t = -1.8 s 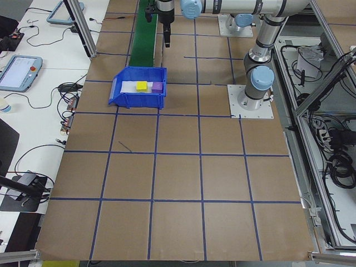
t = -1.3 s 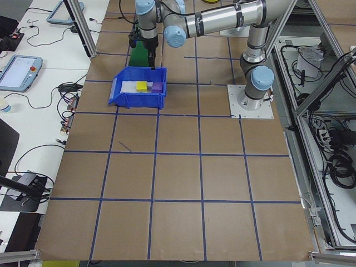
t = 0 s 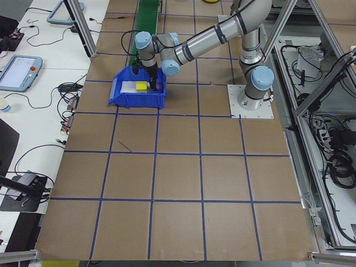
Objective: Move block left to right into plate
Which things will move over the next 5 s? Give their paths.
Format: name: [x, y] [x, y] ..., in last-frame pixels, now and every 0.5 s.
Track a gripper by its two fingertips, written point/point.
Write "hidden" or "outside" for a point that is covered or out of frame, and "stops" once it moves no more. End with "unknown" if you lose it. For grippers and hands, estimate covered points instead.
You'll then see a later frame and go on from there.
purple block: [157, 87] [153, 79] [148, 71] [146, 51] [145, 47] [144, 50] [143, 51] [143, 49] [143, 46] hidden hidden
robot's left gripper: [155, 90]/[156, 80] [157, 88]/[157, 87] [147, 70]/[148, 68] [145, 42]/[146, 41] [145, 47]/[145, 45] [143, 54]/[145, 43] [141, 53]/[144, 41] [136, 50]/[138, 39] [129, 69]/[133, 57] [129, 80]/[133, 69] [133, 86]/[136, 75]

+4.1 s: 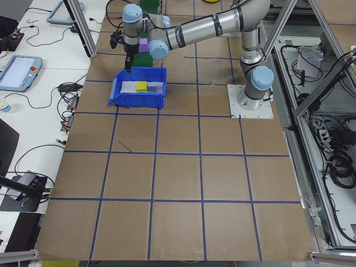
purple block: [144, 45] hidden hidden hidden [145, 33] [145, 29] hidden hidden hidden hidden hidden
yellow block: [142, 86] [142, 86] [142, 86] [142, 86] [142, 86] [140, 86] [138, 60] [138, 48] [139, 50] [139, 55] [139, 51]
robot's left gripper: [129, 71]/[132, 59] [130, 81]/[134, 70] [133, 87]/[136, 75] [137, 90]/[139, 79] [141, 92]/[142, 84] [142, 90]/[142, 87] [135, 65]/[136, 63] [140, 47]/[141, 44] [140, 55]/[141, 45] [138, 57]/[139, 46] [143, 45]/[144, 34]

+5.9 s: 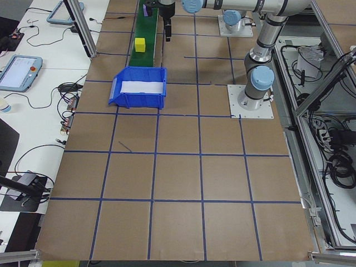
purple block: [147, 10] [148, 7] [149, 4] [149, 3] hidden hidden hidden hidden hidden hidden hidden
yellow block: [140, 45] [141, 41] [141, 38] [142, 35] [142, 32] [142, 29] [143, 26] [143, 23] [144, 21] [144, 18] [144, 15]
robot's right gripper: [146, 3]/[147, 3] [146, 6]/[147, 5] [148, 7]/[148, 6] outside outside outside outside outside outside outside outside

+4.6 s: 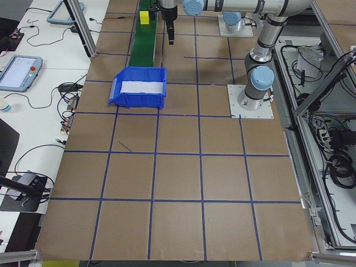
yellow block: [144, 17] [145, 15] [145, 12] [145, 10] hidden hidden hidden hidden hidden hidden hidden
robot's right gripper: outside outside [143, 4]/[143, 2] [144, 7]/[144, 6] [145, 10]/[145, 9] [148, 5]/[148, 3] outside outside outside outside outside

